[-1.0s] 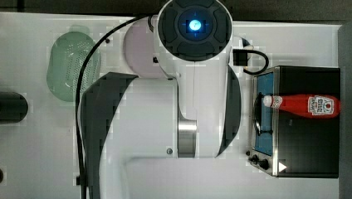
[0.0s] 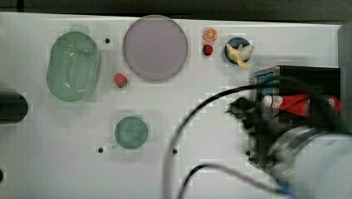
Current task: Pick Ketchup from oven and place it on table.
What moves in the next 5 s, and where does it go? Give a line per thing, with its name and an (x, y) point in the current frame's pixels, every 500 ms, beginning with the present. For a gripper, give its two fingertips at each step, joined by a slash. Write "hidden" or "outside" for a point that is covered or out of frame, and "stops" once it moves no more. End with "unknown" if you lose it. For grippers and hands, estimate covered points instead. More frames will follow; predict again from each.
gripper: (261, 152)/(238, 113) (310, 134)/(301, 100) (331, 131)/(326, 100) (321, 118)/(322, 90) (310, 123)/(310, 97) (316, 115)/(316, 95) (317, 118)/(315, 95) (290, 80)/(282, 51) (194, 74)/(176, 53) (182, 106)/(168, 91) (196, 120)/(185, 107)

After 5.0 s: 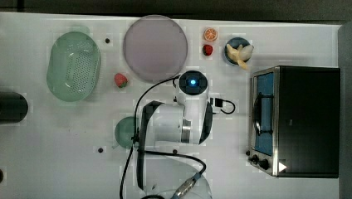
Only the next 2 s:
gripper: (196, 121)/(185, 109) (196, 123)/(181, 106) (193, 106)/(174, 85) (228, 77)/(193, 38) (238, 94)/(206, 56)

